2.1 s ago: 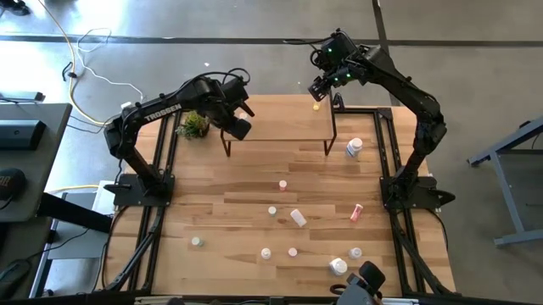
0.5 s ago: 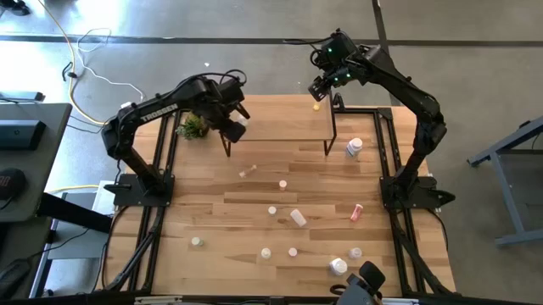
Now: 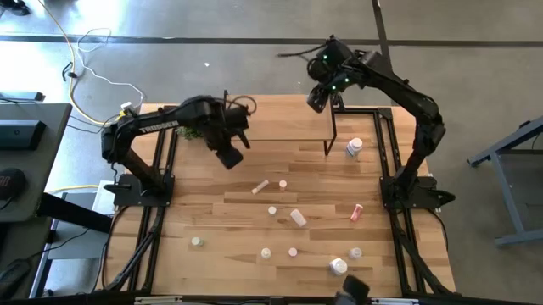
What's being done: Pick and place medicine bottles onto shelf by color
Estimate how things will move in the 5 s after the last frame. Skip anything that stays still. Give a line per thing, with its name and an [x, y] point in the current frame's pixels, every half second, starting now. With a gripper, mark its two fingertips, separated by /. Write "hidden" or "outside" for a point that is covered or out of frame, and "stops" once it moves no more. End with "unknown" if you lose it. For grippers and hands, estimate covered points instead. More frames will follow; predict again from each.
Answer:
slim white vial: [260, 186] [268, 196] stops
robot's left gripper: [221, 153]/[224, 156] [209, 169]/[210, 170] [220, 176]/[220, 176] [227, 182]/[229, 186] [246, 193]/[246, 199] [242, 207]/[243, 211] [254, 200]/[255, 204] [256, 193]/[257, 200] [262, 194]/[263, 202] [264, 197]/[266, 205] [268, 197]/[269, 205]
robot's right gripper: [308, 100]/[314, 92] [296, 127]/[299, 118] [289, 150]/[291, 139] [287, 163]/[290, 153] [286, 162]/[290, 152] [287, 166]/[291, 156] stops

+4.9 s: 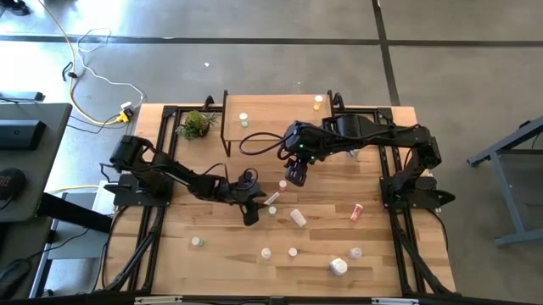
slim white vial: [271, 199] [271, 199] [271, 200] [265, 196] [259, 187] [259, 184] [260, 186] [262, 185] [264, 181] stops
robot's left gripper: [267, 197]/[269, 205] [266, 198]/[267, 206] [265, 200]/[265, 202] [258, 197]/[258, 199] [252, 186]/[252, 189] [253, 174]/[252, 177] [254, 178]/[253, 180] [257, 177]/[256, 178] [258, 173]/[256, 174] stops
robot's right gripper: [285, 167]/[290, 156] [285, 167]/[290, 156] [286, 167]/[290, 156] [286, 167]/[290, 156] [284, 170]/[288, 161] [275, 173]/[279, 165] [273, 176]/[277, 169] [266, 184]/[270, 177] [260, 184]/[265, 178] stops

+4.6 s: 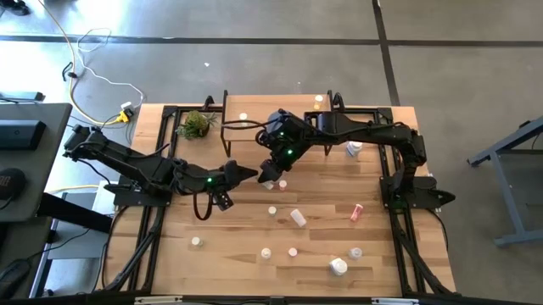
slim white vial: [264, 180] [263, 177] [262, 174] [267, 146] [279, 104] [278, 80] [279, 67] [283, 65] [286, 62] [290, 69] [289, 86]
robot's left gripper: [258, 173]/[256, 173] [258, 173]/[256, 174] [254, 157]/[253, 163] [248, 143]/[250, 151] [242, 116]/[247, 124] [244, 103]/[249, 110] [239, 96]/[245, 103] [235, 91]/[241, 98] stops
robot's right gripper: [260, 182]/[264, 178] [261, 181]/[263, 180] [261, 177]/[262, 175] [262, 156]/[264, 155] [277, 107]/[279, 105] [293, 65]/[295, 61] [265, 64]/[266, 61] [260, 74]/[261, 70] [270, 65]/[271, 62] [289, 78]/[291, 75] [285, 94]/[286, 90]

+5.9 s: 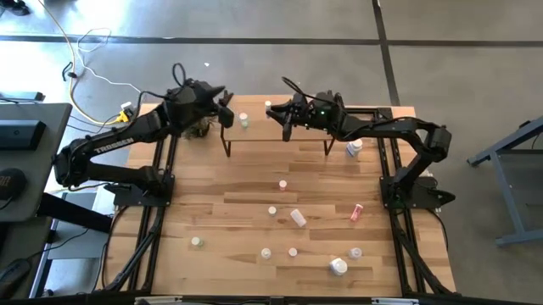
slim white vial: [268, 109] [260, 119] [258, 123] stops
robot's left gripper: [225, 87]/[232, 92] [218, 86]/[225, 91] [218, 86]/[225, 91] [218, 86]/[225, 91] [218, 86]/[225, 91] [218, 86]/[225, 91] [218, 86]/[225, 91] [218, 86]/[225, 91] [218, 86]/[225, 91] [219, 87]/[225, 92] [222, 100]/[228, 106]
robot's right gripper: [266, 112]/[267, 109] [259, 123]/[260, 119] [256, 127]/[257, 124] [257, 130]/[258, 127] [257, 130]/[259, 127] [258, 131]/[259, 126] [258, 131]/[260, 127] [259, 131]/[262, 127] [262, 132]/[264, 127] [266, 133]/[268, 129] [278, 135]/[281, 131]

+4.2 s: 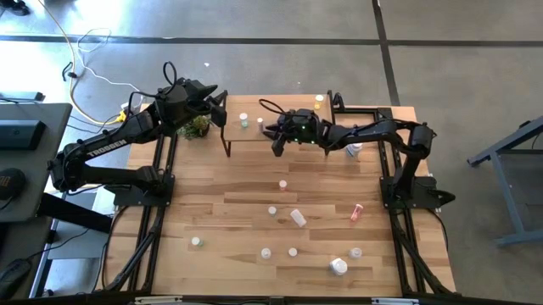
robot's left gripper: [218, 86]/[225, 91] [219, 91]/[225, 96] [227, 107]/[232, 114] [239, 130]/[242, 138] [243, 153]/[244, 162] [241, 166]/[241, 175] stops
robot's right gripper: [263, 133]/[265, 129] [270, 133]/[272, 129] [284, 143]/[287, 140] [297, 183]/[300, 180] [312, 208]/[316, 206] [314, 222]/[322, 218] [302, 230]/[312, 225] [298, 223]/[308, 217] [297, 224]/[307, 218] [301, 225]/[307, 221] [297, 225]/[302, 221]

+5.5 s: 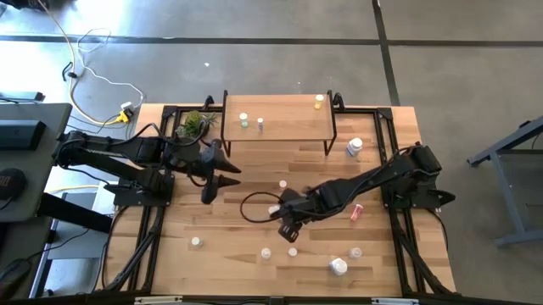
white medicine bottle: [277, 213] [271, 208] [269, 204] [268, 200] [270, 201] [269, 197] [269, 198] [268, 199] [270, 193] [271, 180] [272, 165]
robot's left gripper: [241, 174]/[240, 182] [238, 185]/[239, 190] [245, 198]/[247, 199] [259, 204]/[262, 205] [263, 205]/[266, 207] [263, 206]/[266, 208] [263, 206]/[265, 207] [263, 206]/[265, 207] [265, 200]/[266, 204] [273, 182]/[272, 188] [275, 164]/[276, 172]
robot's right gripper: [285, 221]/[289, 215] [278, 215]/[280, 207] [272, 204]/[270, 195] [272, 199]/[269, 191] [274, 199]/[270, 192] [274, 199]/[270, 192] [273, 200]/[270, 192] [272, 206]/[267, 194] [275, 197]/[276, 181] [272, 169]/[280, 159] [274, 151]/[284, 146]

